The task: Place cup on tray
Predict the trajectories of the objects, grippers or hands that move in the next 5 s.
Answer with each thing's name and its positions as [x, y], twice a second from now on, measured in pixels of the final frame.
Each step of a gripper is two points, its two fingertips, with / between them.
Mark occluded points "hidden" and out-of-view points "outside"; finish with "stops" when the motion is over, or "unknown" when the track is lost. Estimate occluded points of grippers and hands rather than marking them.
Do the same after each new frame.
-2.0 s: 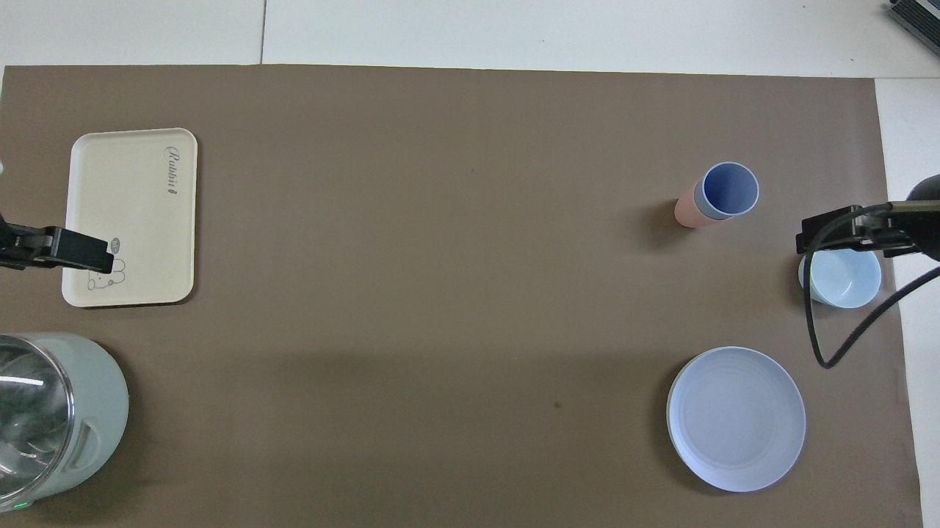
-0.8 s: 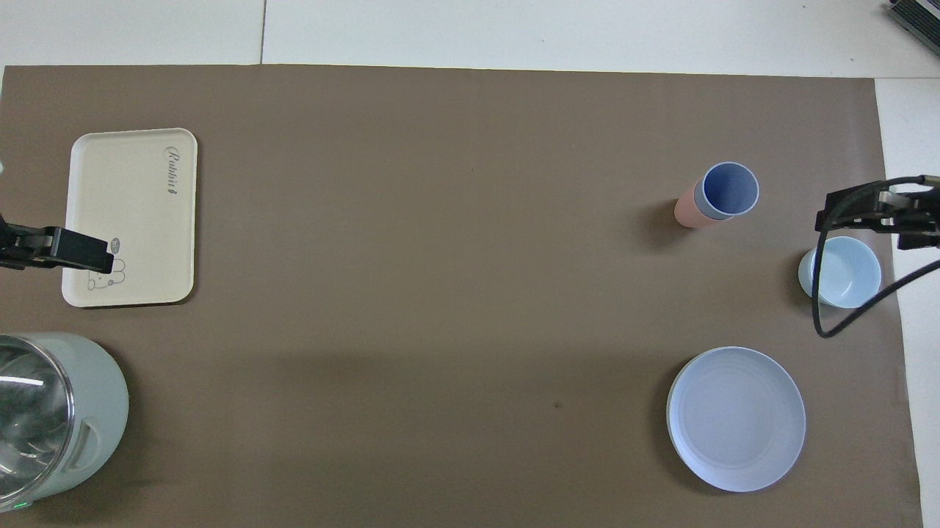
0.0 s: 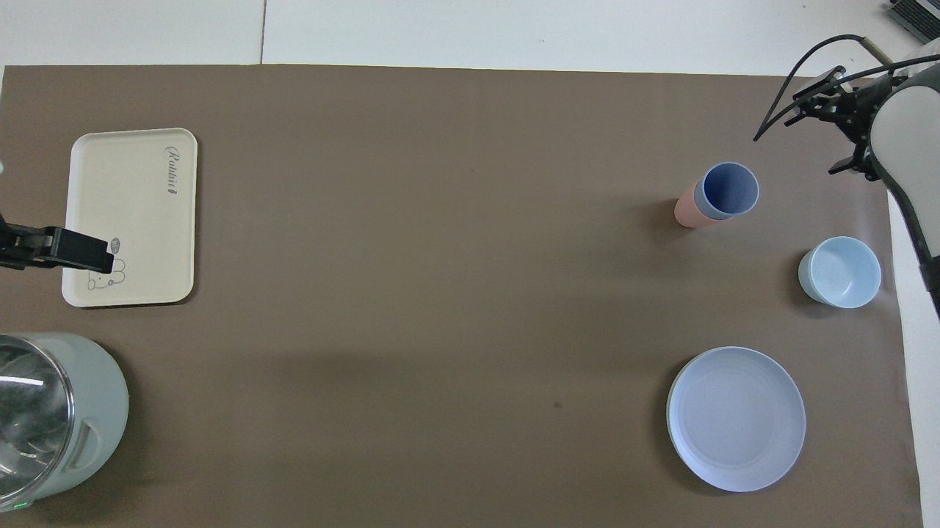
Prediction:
blue cup: [723, 192] [723, 192] [723, 192] [713, 196] [703, 200] [680, 207] [626, 218] [545, 216] [478, 189] [468, 184] [467, 183]
pink cup: [701, 205] [701, 205] [701, 205] [697, 207] [692, 209] [674, 213] [626, 223] [551, 222] [486, 200] [477, 196] [476, 196]
robot's left gripper: [103, 263]/[21, 260] [103, 263]/[21, 260] [103, 263]/[21, 260] [103, 263]/[21, 260] [103, 263]/[21, 260] [103, 263]/[21, 260] [103, 263]/[21, 260] [103, 263]/[21, 260] [126, 255]/[44, 259] [344, 193]/[281, 233] [406, 167]/[363, 211]
robot's right gripper: [834, 165]/[792, 121] [791, 173]/[766, 126] [750, 200]/[730, 155] [721, 226]/[703, 182] [700, 229]/[686, 184] [678, 236]/[665, 196] [623, 252]/[602, 209] [549, 255]/[534, 207] [476, 233]/[477, 181] [467, 229]/[470, 176] [466, 229]/[469, 176]

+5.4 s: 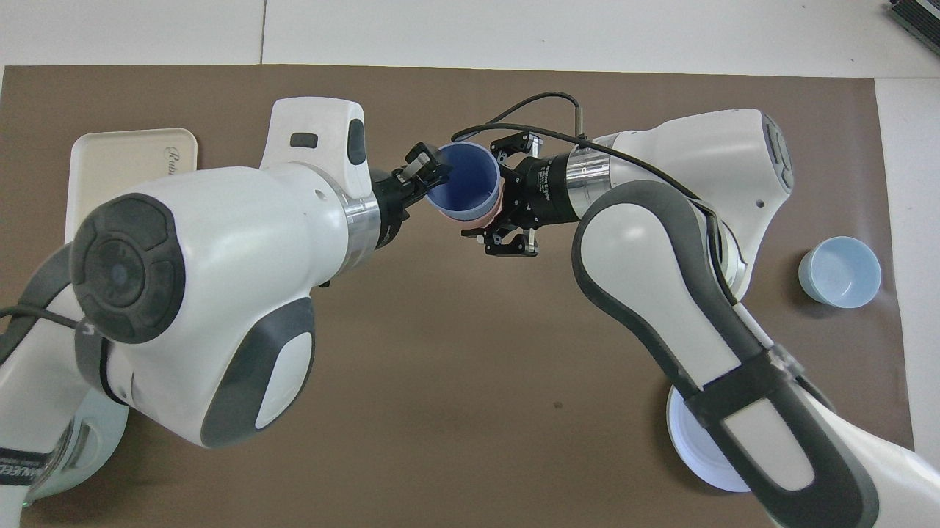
blue cup: [466, 182] [463, 175] [429, 158] [299, 125] [140, 171] [115, 203] [134, 216] stops
pink cup: [476, 195] [477, 193] [483, 191] [528, 186] [615, 194] [668, 214] [676, 224] [688, 216] [699, 207] stops
robot's left gripper: [439, 171]/[403, 207] [440, 189]/[435, 194] [418, 185]/[415, 188] [262, 145]/[259, 148] [101, 180]/[98, 182] [78, 210]/[76, 211] [102, 219]/[97, 221] [99, 198]/[49, 216] [140, 219]/[69, 221] [201, 249]/[130, 240] [141, 249]/[61, 233]
robot's right gripper: [466, 229]/[469, 176] [471, 225]/[475, 172] [471, 228]/[474, 175] [522, 222]/[522, 171] [606, 225]/[604, 180] [658, 241]/[653, 200] [664, 251]/[658, 210] [677, 241]/[673, 200] [691, 233]/[689, 188] [754, 231]/[739, 183] [832, 232]/[785, 209]

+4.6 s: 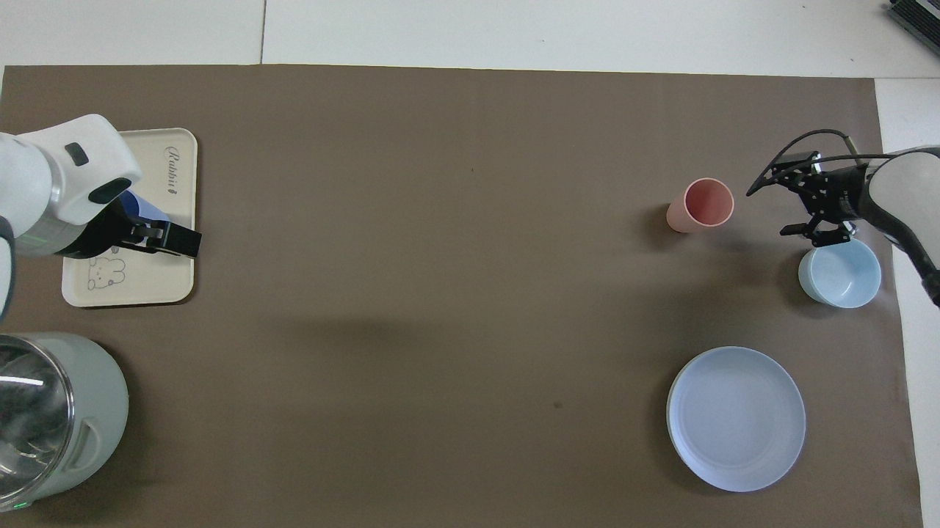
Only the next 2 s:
robot's left gripper: [192, 248]/[119, 238] [128, 247]/[47, 232] [135, 266]/[59, 254] stops
robot's right gripper: [779, 229]/[756, 185] [841, 233]/[790, 218] [860, 235]/[790, 241] [886, 221]/[805, 232] [889, 234]/[807, 232]

